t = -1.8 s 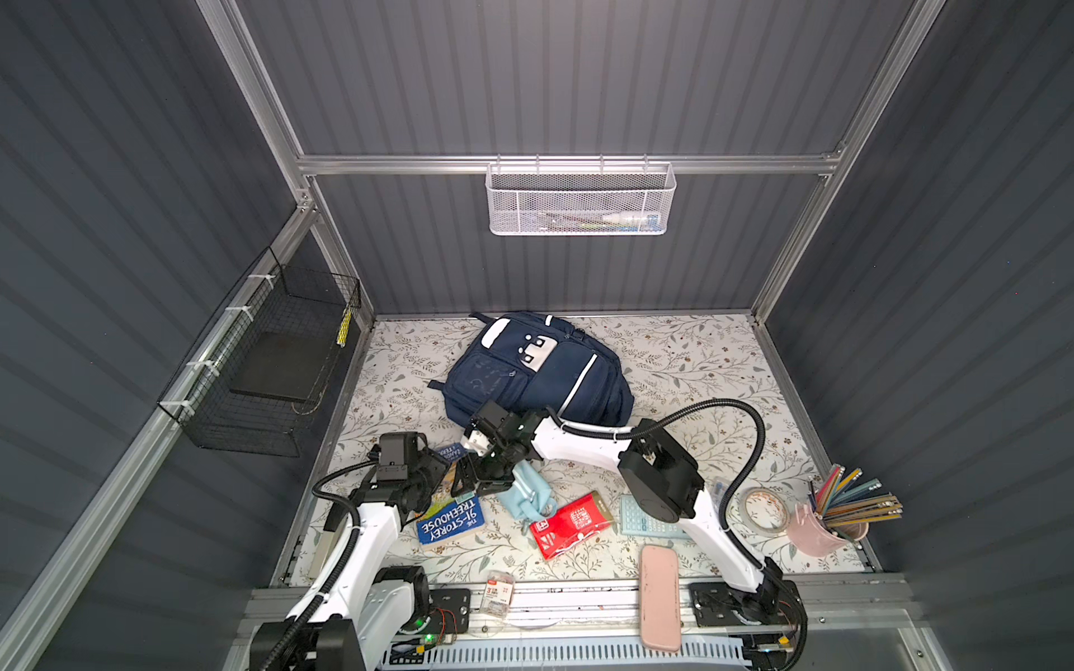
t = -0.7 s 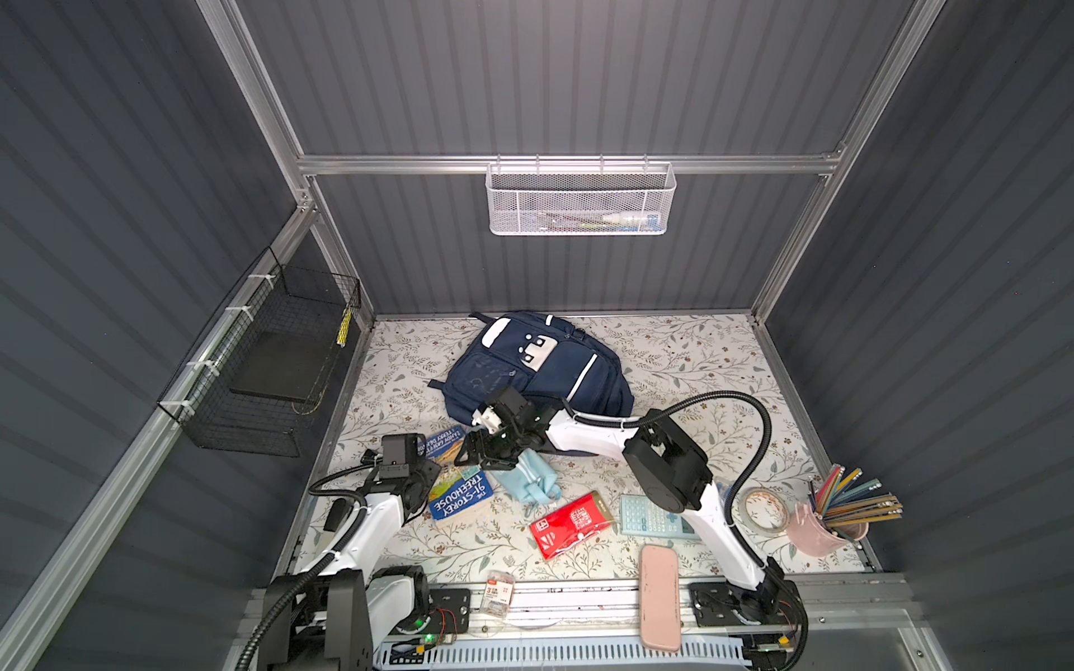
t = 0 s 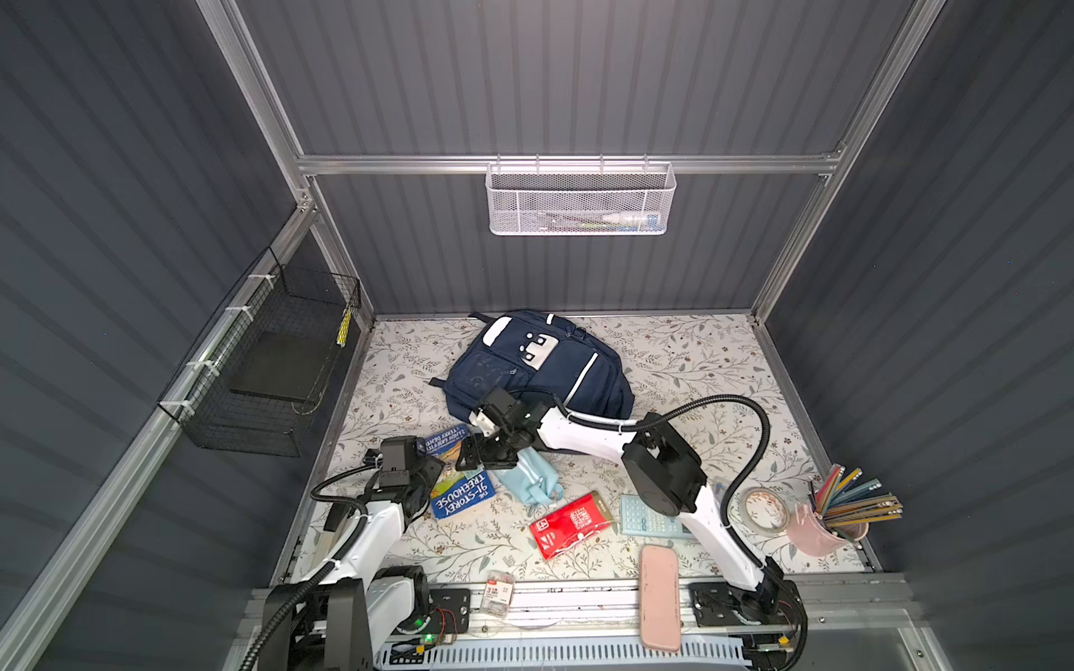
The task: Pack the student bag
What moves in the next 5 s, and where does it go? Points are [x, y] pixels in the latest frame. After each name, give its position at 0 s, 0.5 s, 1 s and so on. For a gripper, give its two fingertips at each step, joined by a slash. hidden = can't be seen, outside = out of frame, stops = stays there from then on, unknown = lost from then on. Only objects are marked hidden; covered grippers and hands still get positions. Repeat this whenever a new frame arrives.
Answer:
blue paperback book: [453, 470] [456, 463] [465, 446] [557, 406] [670, 385] [701, 392] hidden hidden hidden hidden hidden
left gripper: [440, 468]/[433, 481] [441, 471]/[436, 483] [442, 443]/[443, 454] [484, 400]/[489, 415] [567, 388]/[562, 405] [623, 382]/[614, 397] [626, 369]/[618, 381] [608, 357]/[603, 367] [591, 345]/[587, 353] [589, 349]/[584, 361] [575, 371]/[569, 385]
right gripper: [458, 455]/[461, 465] [461, 456]/[465, 465] [472, 443]/[475, 451] [562, 409]/[566, 417] [672, 392]/[674, 400] [701, 399]/[704, 407] [673, 401]/[676, 409] [630, 397]/[633, 406] [588, 394]/[591, 402] [592, 404]/[594, 413] [608, 411]/[610, 420]

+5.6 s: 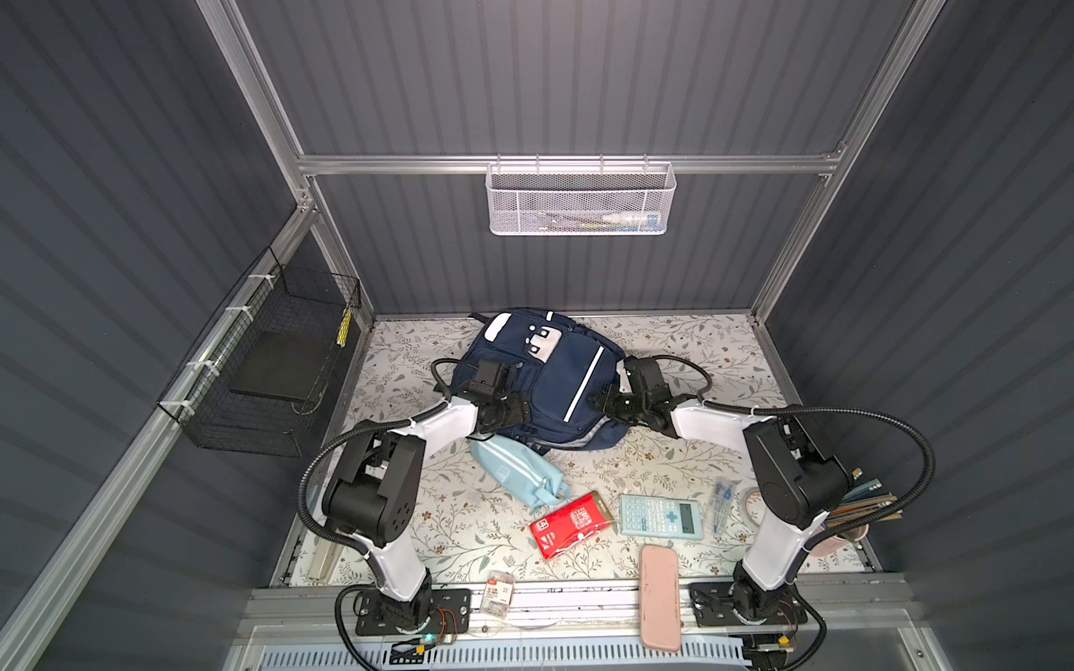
navy backpack: [542, 377] [545, 376] [545, 374] [551, 369] [556, 365] [560, 366] [560, 371] [562, 376] [601, 386] stops
left gripper: [527, 408]/[524, 418] [519, 425]/[515, 432] [514, 425]/[510, 432] [520, 410]/[518, 416] [526, 401]/[524, 408] [529, 401]/[528, 408] [524, 408]/[523, 415] [517, 411]/[515, 418] [550, 396]/[549, 403] [549, 410]/[548, 416] [542, 410]/[540, 417]
right gripper: [602, 401]/[604, 409] [559, 436]/[561, 443] [549, 436]/[550, 443] [566, 428]/[568, 434] [552, 422]/[554, 429] [542, 424]/[544, 431] [573, 434]/[574, 441] [636, 429]/[638, 436] [607, 463]/[609, 470] [582, 451]/[584, 458] [597, 439]/[598, 446]

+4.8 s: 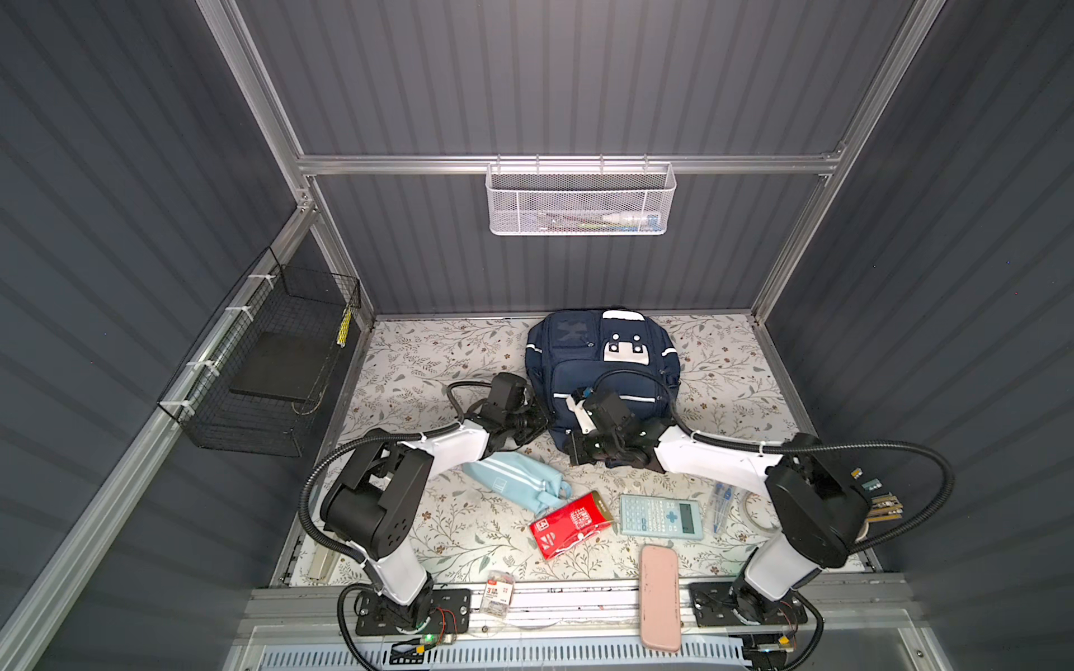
navy backpack: [602, 382] [592, 377] [591, 377] [592, 376] [592, 374] [592, 372] [589, 374] [592, 377] [583, 381] [575, 384] [572, 384]
left gripper: [549, 418]/[547, 424] [532, 399]/[530, 406] [524, 385]/[523, 392] [534, 397]/[533, 404] [534, 399]/[532, 406] [535, 394]/[534, 401] [527, 396]/[525, 403] [524, 395]/[522, 402] [504, 378]/[502, 388] [523, 385]/[520, 396] [562, 408]/[559, 419]
right gripper: [567, 445]/[569, 451] [641, 431]/[643, 438] [587, 441]/[589, 448] [580, 440]/[581, 447] [601, 434]/[602, 441] [624, 428]/[626, 434] [609, 436]/[611, 443] [641, 431]/[643, 437] [640, 438]/[642, 445] [633, 433]/[637, 441] [625, 419]/[632, 429]

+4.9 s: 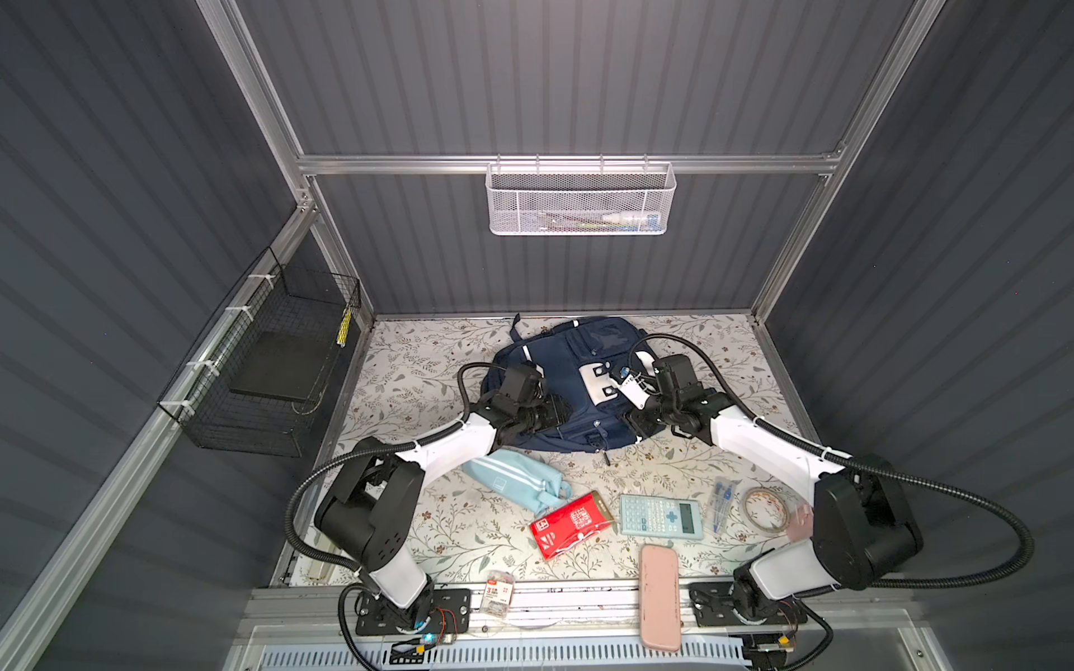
left gripper: [564, 408]/[561, 419] [552, 403]/[549, 414] [535, 391]/[534, 401] [555, 431]/[552, 440] [572, 423]/[569, 431] [577, 431]/[574, 440] [577, 433]/[574, 441] [572, 431]/[569, 439] [557, 430]/[553, 438] [536, 422]/[534, 430] [520, 415]/[518, 423]
right gripper: [628, 418]/[634, 428] [615, 424]/[622, 433] [606, 428]/[611, 436] [602, 429]/[607, 438] [602, 429]/[607, 438] [601, 431]/[606, 440] [596, 433]/[601, 441] [593, 433]/[598, 441] [588, 433]/[593, 441] [598, 429]/[603, 438] [602, 427]/[607, 435]

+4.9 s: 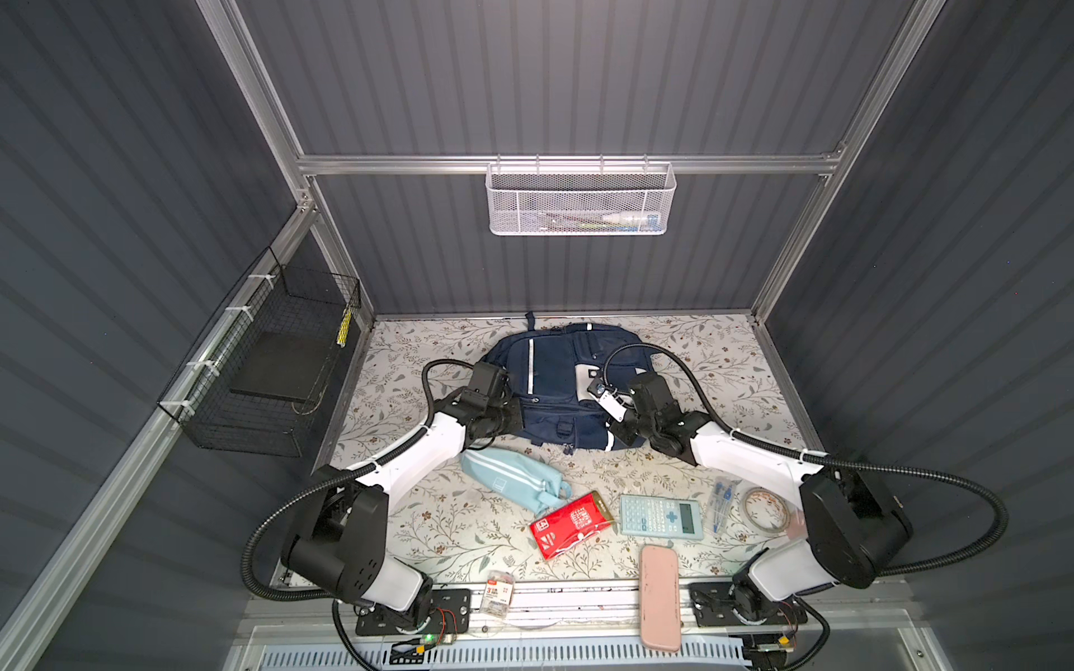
navy backpack: [566, 386] [570, 387] [585, 390] [592, 388] [586, 388] [586, 388] [588, 389] [596, 386] stops
left gripper: [519, 414]/[517, 423] [525, 418]/[523, 425] [522, 404]/[520, 411] [533, 407]/[531, 415] [554, 421]/[552, 429] [561, 419]/[559, 428] [546, 406]/[544, 415] [540, 390]/[539, 399] [564, 408]/[562, 416] [569, 408]/[567, 417] [551, 396]/[549, 404]
right gripper: [609, 426]/[614, 434] [571, 431]/[576, 438] [581, 439]/[586, 446] [606, 433]/[610, 440] [607, 441]/[613, 448] [596, 446]/[601, 453] [606, 446]/[611, 452] [619, 440]/[624, 447] [616, 432]/[621, 439] [608, 438]/[612, 444] [616, 445]/[621, 452]

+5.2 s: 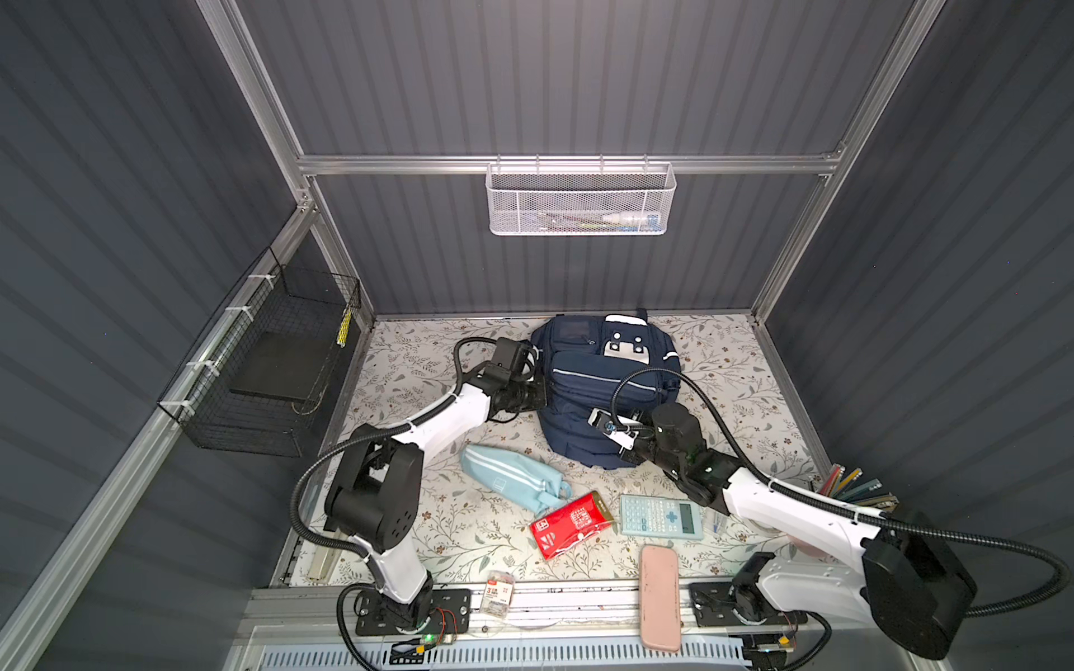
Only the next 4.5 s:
navy backpack: [604, 389] [602, 393] [599, 398] [594, 400] [585, 400] [559, 396] stops
left gripper: [544, 391]/[542, 399] [544, 399]/[542, 407] [547, 403]/[545, 411] [534, 394]/[532, 403] [518, 390]/[516, 398] [496, 398]/[495, 407] [491, 399]/[495, 414] [489, 431]/[493, 447] [490, 438]/[493, 453] [485, 431]/[488, 441]
right gripper: [619, 448]/[624, 455] [614, 447]/[619, 453] [596, 439]/[601, 446] [596, 438]/[601, 445] [595, 436]/[600, 443] [590, 436]/[595, 444] [575, 463]/[584, 474] [554, 487]/[570, 503] [552, 484]/[566, 500] [557, 470]/[566, 481]

